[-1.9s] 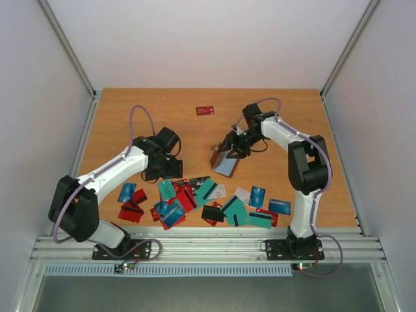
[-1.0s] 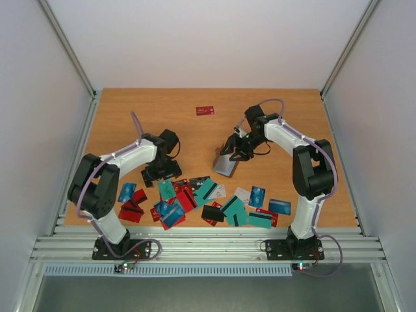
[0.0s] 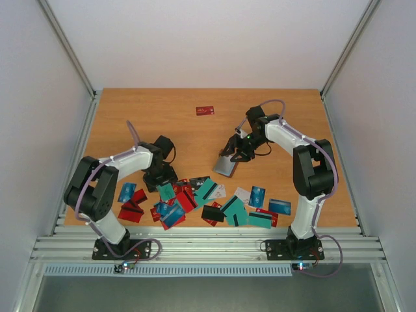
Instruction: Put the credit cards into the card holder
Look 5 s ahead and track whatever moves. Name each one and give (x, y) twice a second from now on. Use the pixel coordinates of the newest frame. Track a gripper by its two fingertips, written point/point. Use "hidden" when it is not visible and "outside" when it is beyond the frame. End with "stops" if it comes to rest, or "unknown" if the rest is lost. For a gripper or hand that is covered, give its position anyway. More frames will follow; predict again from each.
robot's left gripper: (158, 191)/(174, 184) (158, 191)/(173, 184) (157, 193)/(172, 186) (158, 193)/(171, 187) (158, 191)/(171, 186) (157, 189)/(168, 184) (152, 185)/(168, 180) (148, 187)/(168, 182) (168, 193)/(185, 192) (198, 202)/(210, 205) (207, 197)/(218, 201)
robot's right gripper: (222, 157)/(230, 159) (222, 157)/(230, 159) (222, 157)/(230, 159) (222, 157)/(230, 159) (223, 157)/(231, 158) (224, 157)/(232, 158) (227, 152)/(235, 153) (229, 164)/(237, 164) (221, 184)/(229, 184) (226, 206)/(236, 208) (223, 213)/(234, 216)

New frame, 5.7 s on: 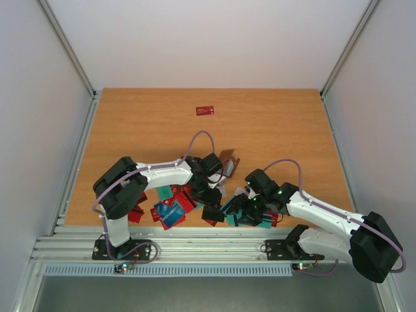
black card: (213, 214) (215, 218) (218, 221) (218, 222) (218, 222) (219, 222) (220, 221) (221, 221) (221, 220) (223, 220) (233, 207)
teal card with black stripe: (238, 218) (238, 218) (238, 218) hidden hidden hidden hidden hidden hidden hidden (229, 217)
robot's left gripper: (209, 206)/(219, 211) (207, 214)/(216, 219) (210, 222)/(219, 227) (212, 225)/(221, 230) (212, 231)/(221, 235) (214, 214)/(222, 216) (210, 218)/(218, 221) (213, 218)/(220, 220) (215, 218)/(222, 219) (214, 221)/(222, 222) (209, 196)/(219, 197)
robot's right gripper: (227, 216)/(238, 219) (227, 224)/(238, 227) (225, 226)/(236, 229) (223, 228)/(233, 231) (218, 226)/(226, 229) (219, 227)/(226, 230) (217, 227)/(224, 229) (217, 227)/(224, 229) (218, 228)/(223, 229) (221, 227)/(222, 227) (229, 214)/(229, 214)

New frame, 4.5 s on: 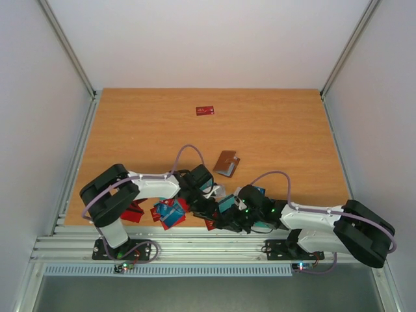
black card: (223, 220) (235, 205) (252, 183) (260, 175) (262, 175) (258, 172) (249, 164) (244, 163) (241, 162) (242, 169) (242, 175)
robot's left gripper: (214, 221)/(221, 222) (208, 193)/(219, 194) (207, 168)/(223, 173) (219, 162)/(233, 174) (219, 162)/(228, 171) (224, 162)/(224, 162) (218, 161)/(218, 161) (211, 164)/(212, 164) stops
robot's right gripper: (221, 226)/(221, 227) (231, 212)/(231, 212) (249, 188)/(249, 188) (258, 180)/(258, 180) (258, 181)/(258, 181) (255, 179)/(255, 179) (246, 169)/(246, 169) (239, 168)/(239, 168) (238, 167)/(238, 167) (238, 175)/(238, 175) (238, 183)/(238, 183)

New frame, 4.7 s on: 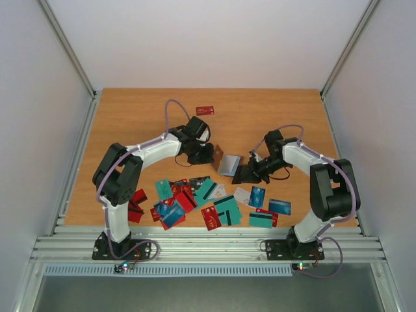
brown card holder: (227, 162) (227, 162) (228, 164) (231, 166) (225, 163) (223, 163) (216, 162) (204, 159) (199, 160) (198, 163) (208, 166)
black card: (243, 174) (241, 175) (238, 173) (233, 163) (231, 159) (230, 154) (222, 149) (211, 146) (205, 146) (210, 153) (214, 158)
robot's left gripper: (214, 162)/(214, 162) (214, 162)/(214, 162) (215, 163)/(215, 163) (217, 165)/(218, 165) (200, 163)/(210, 159) (210, 147)/(218, 146) (210, 145)/(215, 143) (192, 158)/(198, 156) (187, 158)/(188, 158) (183, 163)/(184, 162) (201, 163)/(202, 163)
robot's right gripper: (239, 181)/(239, 181) (237, 184)/(237, 184) (234, 178)/(234, 178) (228, 169)/(228, 169) (226, 168)/(226, 168) (224, 160)/(224, 160) (216, 155)/(216, 155) (205, 153)/(205, 153) (199, 152)/(199, 152) (202, 161)/(202, 161) (209, 164)/(209, 164)

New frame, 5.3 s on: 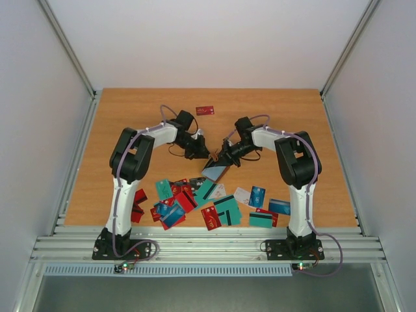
brown card holder: (215, 168) (210, 164) (209, 163) (208, 163) (208, 163) (205, 164) (204, 164) (205, 164) (206, 164) stops
black card: (216, 161) (213, 157) (212, 157) (212, 157) (212, 157) (211, 158) (211, 159) (213, 156) (214, 154) (212, 151) (211, 148)
robot's left gripper: (211, 157)/(212, 157) (206, 153)/(208, 151) (204, 143)/(208, 142) (213, 173)/(217, 174) (203, 166)/(208, 168) (195, 155)/(201, 155) (204, 155)/(209, 153) (203, 157)/(207, 155) (206, 154)/(210, 151) (207, 153)/(211, 150) (209, 147)/(209, 147)
robot's right gripper: (212, 165)/(212, 165) (209, 162)/(209, 162) (207, 162)/(207, 162) (208, 162)/(208, 162) (208, 164)/(208, 164) (209, 166)/(209, 166) (209, 167)/(209, 167) (212, 165)/(212, 165) (211, 161)/(211, 161) (210, 158)/(210, 158) (211, 155)/(212, 155)

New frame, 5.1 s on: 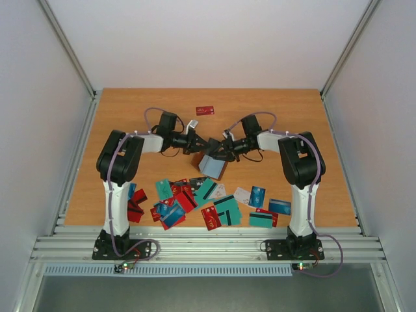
brown card holder: (210, 164) (209, 165) (207, 166) (203, 166) (199, 167) (197, 167) (195, 166) stops
black card: (211, 147) (209, 149) (203, 153) (201, 157) (199, 160) (196, 160) (194, 159) (192, 158) (188, 159) (184, 165) (186, 167)
robot's left gripper: (210, 146)/(210, 146) (208, 149)/(208, 149) (203, 152)/(203, 152) (201, 154)/(201, 154) (197, 160)/(197, 160) (194, 159)/(194, 159) (192, 158)/(192, 158) (192, 157)/(192, 157) (187, 158)/(187, 158) (184, 163)/(184, 163) (186, 166)/(186, 166)
robot's right gripper: (211, 156)/(212, 157) (211, 159)/(213, 161) (212, 159)/(215, 161) (215, 170)/(218, 172) (215, 171)/(221, 172) (213, 169)/(217, 172) (210, 167)/(212, 169) (209, 166)/(209, 166) (212, 168)/(212, 168) stops

